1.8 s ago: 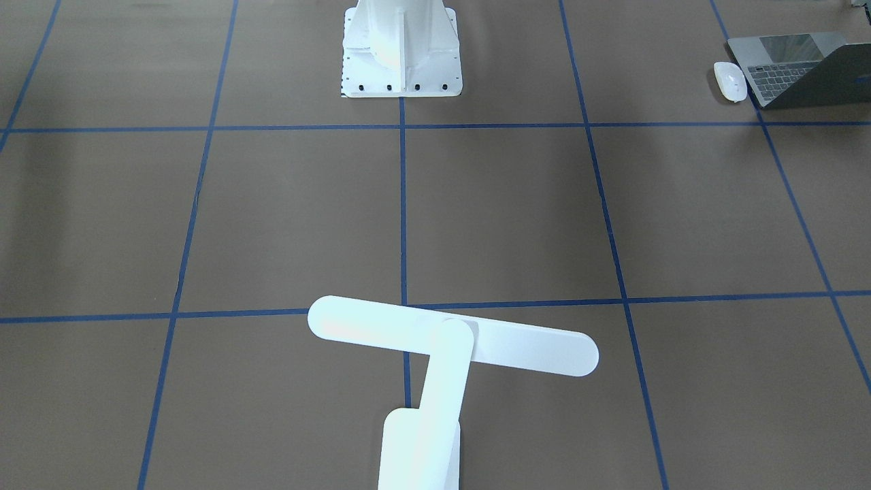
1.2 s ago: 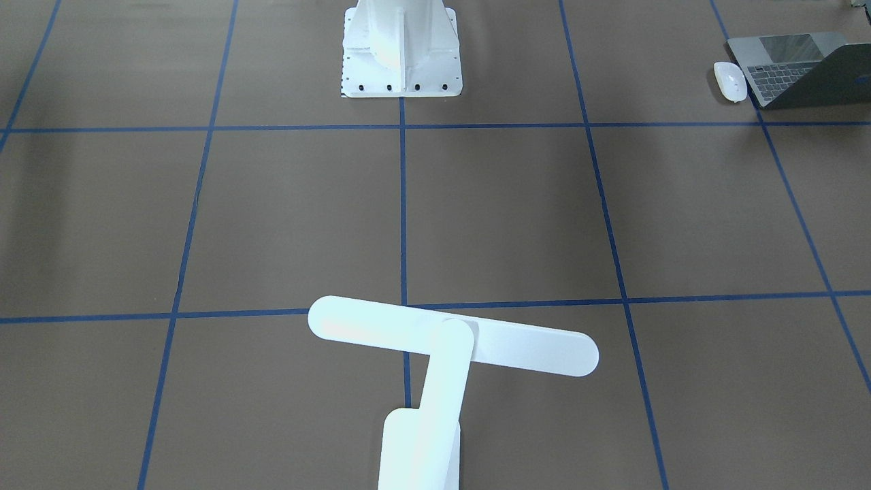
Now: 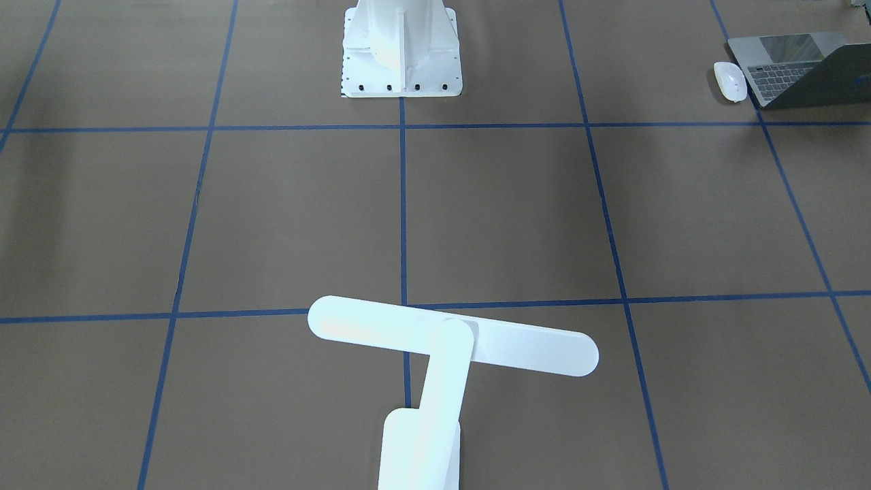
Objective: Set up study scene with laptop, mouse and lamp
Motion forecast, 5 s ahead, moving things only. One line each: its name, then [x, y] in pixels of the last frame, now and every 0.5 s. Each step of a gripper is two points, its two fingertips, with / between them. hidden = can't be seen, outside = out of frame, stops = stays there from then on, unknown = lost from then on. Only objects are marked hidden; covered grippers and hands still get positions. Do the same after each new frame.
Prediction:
grey laptop: [806, 71] [806, 71] [806, 71] [806, 71] [806, 71] [806, 71] [806, 71] [806, 71] [808, 72] [820, 84] [827, 119]

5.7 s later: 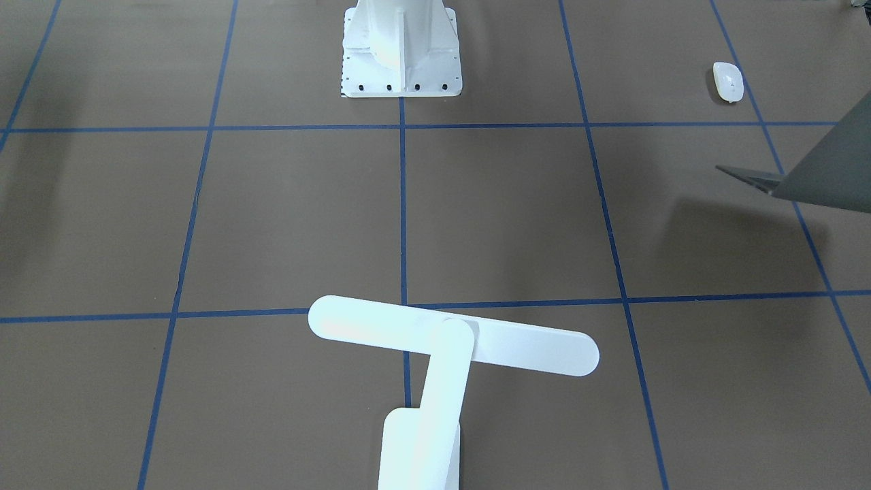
grey laptop: [837, 166] [793, 184] [670, 203] [539, 223] [435, 242] [428, 259] [421, 277] stops
robot's left gripper: outside [804, 163]/[805, 166] [589, 159]/[589, 162] [466, 187]/[466, 190] [419, 236]/[419, 240] [405, 268]/[405, 271] [407, 289]/[407, 293] [414, 300]/[413, 303] [421, 288]/[420, 317] [445, 259]/[443, 299] [541, 198]/[532, 231]

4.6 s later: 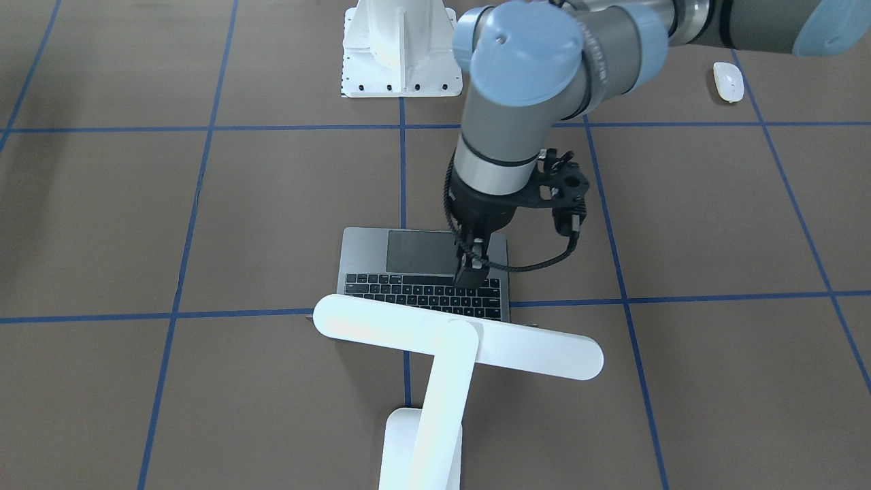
robot's left gripper: [460, 248]/[458, 287] [563, 192]/[551, 225] [700, 166]/[663, 196] [824, 138]/[773, 149] outside/[826, 118] outside/[836, 109] outside/[839, 99] outside/[838, 94] outside/[838, 92] outside/[837, 88] outside/[837, 84]

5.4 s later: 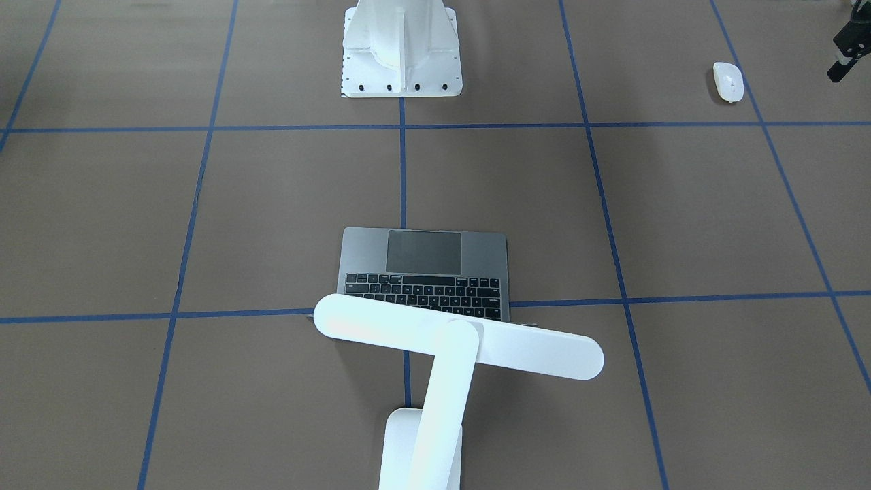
black mouse pad: hidden hidden hidden hidden hidden hidden [57, 237] [97, 240] [174, 248] [226, 263] [251, 274]
robot's right gripper: outside outside outside outside outside outside outside [105, 231]/[105, 231] [185, 249]/[185, 249] [228, 283]/[228, 283] [258, 295]/[258, 295]

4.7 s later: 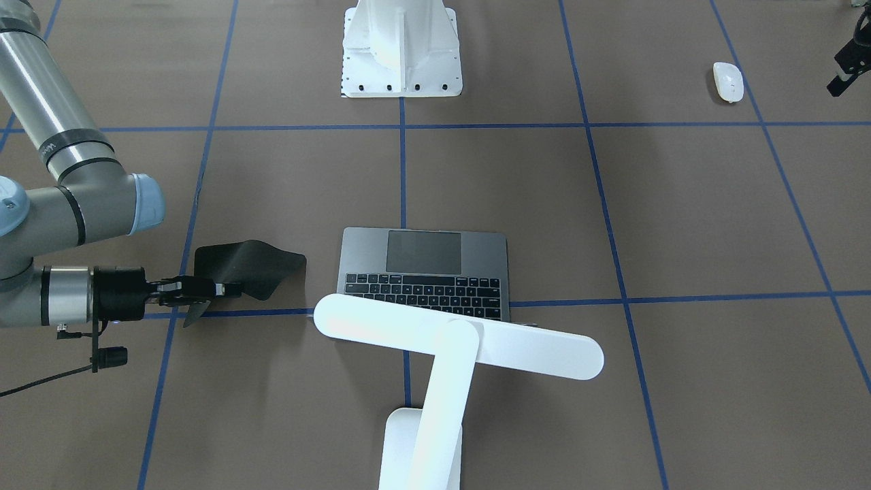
black mouse pad: [242, 272] [259, 276] [265, 279] stops
robot's left gripper: outside/[836, 92] outside/[836, 93] outside/[836, 91] outside/[836, 91] outside/[836, 91] outside/[833, 89] outside/[830, 83] outside/[827, 74] [865, 74]/[817, 73] [844, 93]/[799, 91] [812, 108]/[771, 104]
robot's right gripper: [243, 290]/[243, 290] [272, 297]/[269, 299] [287, 308]/[282, 312] [271, 317]/[265, 320] [199, 291]/[190, 290] [118, 247]/[102, 245] [39, 219]/[16, 223] outside outside outside outside

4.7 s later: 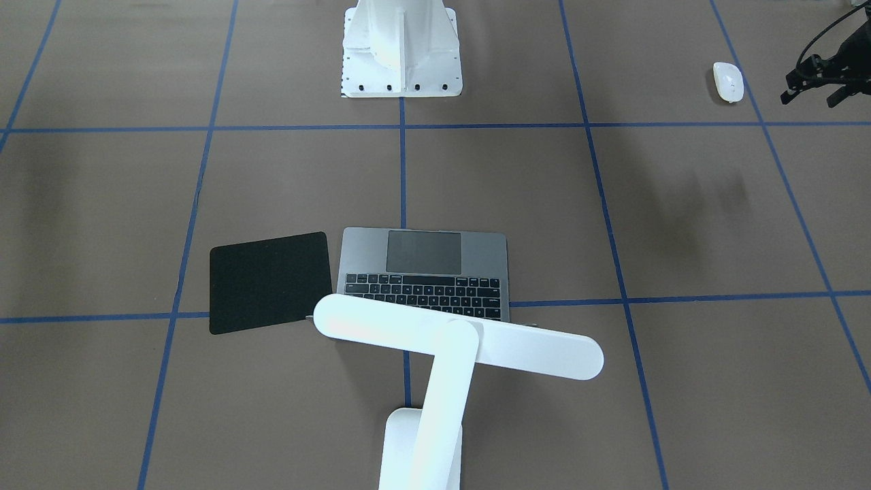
white computer mouse: [728, 82] [728, 82] [728, 82] [728, 82] [728, 82] [728, 82] [728, 82] [726, 82] [724, 82] [705, 83] [683, 84]
robot's left gripper: [829, 104]/[786, 101] [800, 102]/[760, 99] [773, 100]/[734, 99] [769, 92]/[731, 91] [762, 90]/[724, 86] [752, 89]/[715, 83] [748, 86]/[711, 81] [740, 84]/[709, 80] [735, 84]/[709, 80] [723, 85]/[699, 81] [691, 89]/[668, 82]

